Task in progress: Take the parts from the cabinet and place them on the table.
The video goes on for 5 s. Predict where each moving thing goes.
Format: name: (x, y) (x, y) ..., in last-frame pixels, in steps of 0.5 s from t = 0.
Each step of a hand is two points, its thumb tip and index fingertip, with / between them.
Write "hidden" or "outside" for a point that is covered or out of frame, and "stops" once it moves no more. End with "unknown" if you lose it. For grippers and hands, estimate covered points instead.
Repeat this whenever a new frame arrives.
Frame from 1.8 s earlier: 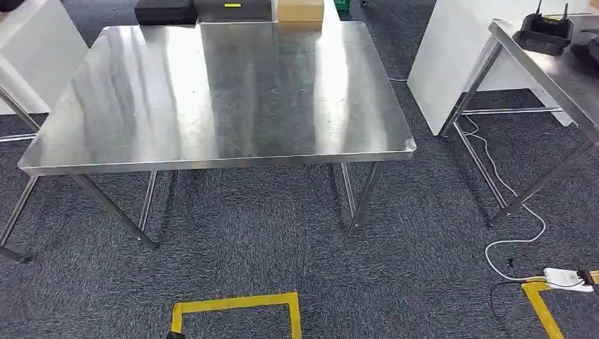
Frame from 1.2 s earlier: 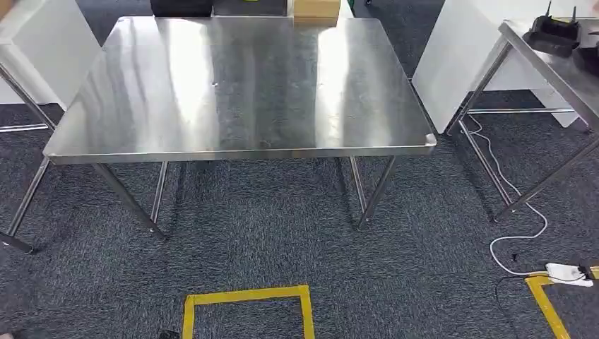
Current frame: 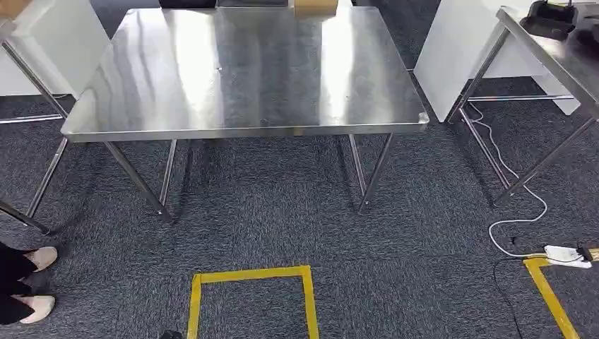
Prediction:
human hand on the left: outside outside outside outside (35, 110)/(27, 117) (27, 67)/(22, 75) outside outside outside outside outside

